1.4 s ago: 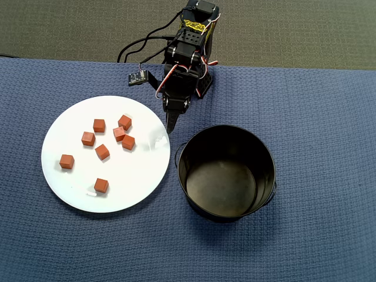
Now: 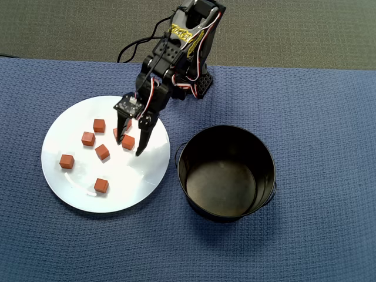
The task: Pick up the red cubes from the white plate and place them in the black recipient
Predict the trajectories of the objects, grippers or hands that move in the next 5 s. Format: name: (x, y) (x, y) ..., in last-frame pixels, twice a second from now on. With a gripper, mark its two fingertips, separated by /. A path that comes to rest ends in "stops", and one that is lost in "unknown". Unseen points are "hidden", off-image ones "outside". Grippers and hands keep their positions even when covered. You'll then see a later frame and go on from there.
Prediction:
red cube: (101, 186) (100, 186) (100, 186) (98, 185) (94, 183) (116, 167) (190, 153) (243, 169) (237, 175) stops
gripper: (120, 147)/(129, 153) (105, 170)/(115, 175) (93, 187)/(104, 193) (81, 184)/(92, 190) (85, 184)/(88, 187) (92, 170)/(93, 171) (198, 142)/(200, 143) (155, 153)/(177, 162) (77, 148)/(94, 159) (58, 153)/(74, 164) (52, 154)/(68, 166)

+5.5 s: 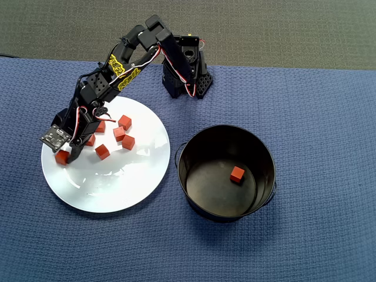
red cube: (237, 175) (237, 175) (237, 175) (237, 180) (237, 185) stops
red cube: (62, 157) (97, 151) (132, 145) (203, 159) (241, 169) stops
gripper: (53, 156)/(59, 160) (52, 157)/(54, 158) (89, 152)/(90, 153) (201, 154)/(211, 160) (124, 150)/(131, 163) (69, 156)/(80, 169) (73, 163)/(83, 174) (85, 160)/(94, 169) (90, 157)/(99, 166) (91, 153)/(99, 162) (94, 151)/(99, 157)

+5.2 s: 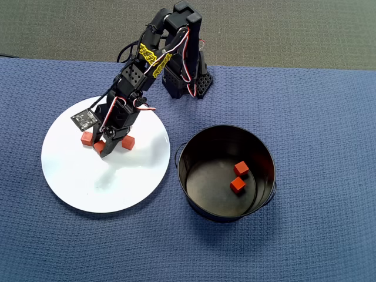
red cube: (237, 185) (237, 185) (241, 187) (248, 192) stops
red cube: (100, 147) (132, 147) (202, 158) (232, 176) stops
red cube: (88, 139) (88, 139) (88, 139) (88, 139) (88, 139) (88, 139) (88, 139) (88, 139) (98, 141) (149, 153) (218, 169)
gripper: (93, 151)/(95, 152) (113, 151)/(114, 152) (208, 146)/(209, 147) (155, 144)/(157, 158) (105, 140)/(100, 153) (95, 134)/(91, 148) (94, 134)/(90, 146) (89, 135)/(86, 142) (89, 135)/(88, 137) (145, 149)/(145, 151) (216, 156)/(223, 168)

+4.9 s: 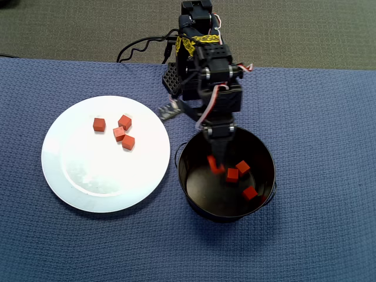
red cube: (216, 165) (227, 182) (229, 186) stops
red cube: (99, 125) (99, 125) (99, 125) (99, 125) (99, 125) (99, 125) (99, 125) (104, 127) (114, 133) (131, 139) (179, 150)
gripper: (213, 157)/(215, 161) (150, 148)/(150, 164) (102, 130)/(98, 143) (105, 121)/(103, 134) (104, 115)/(106, 128) (98, 117)/(101, 130) (92, 120)/(90, 130) (97, 120)/(96, 128) (95, 121)/(95, 123) (142, 143)/(142, 145) (202, 144)/(208, 155)

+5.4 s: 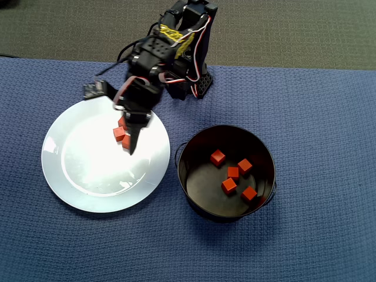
red cube: (128, 142) (128, 142) (128, 142) (128, 142) (128, 143) (135, 144) (167, 148) (199, 153) (218, 169) stops
gripper: (130, 137)/(133, 152) (111, 128)/(112, 142) (127, 124)/(121, 134) (127, 134)/(120, 144) (129, 137)/(125, 144) (130, 139)/(127, 146) (133, 138)/(132, 140) (190, 146)/(190, 148) (172, 142)/(174, 158) (115, 126)/(124, 141) (110, 126)/(118, 138)

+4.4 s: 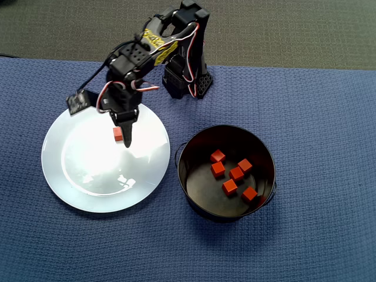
red cube: (230, 187) (230, 187) (230, 187) (230, 187) (230, 187) (230, 187) (230, 187) (231, 189) (238, 194) stops
red cube: (218, 169) (218, 169) (218, 169) (218, 169) (218, 169) (218, 169) (218, 169) (220, 168) (228, 166) stops
red cube: (119, 134) (119, 134) (119, 134) (119, 134) (119, 134) (119, 133) (155, 141) (186, 156) (202, 189) stops
gripper: (118, 126)/(125, 142) (111, 128)/(120, 141) (106, 126)/(111, 139) (109, 127)/(114, 140) (112, 129)/(116, 140) (114, 132)/(115, 134) (120, 130)/(120, 133) (191, 150)/(191, 152) (148, 135)/(148, 151) (116, 119)/(105, 129) (130, 120)/(122, 130)

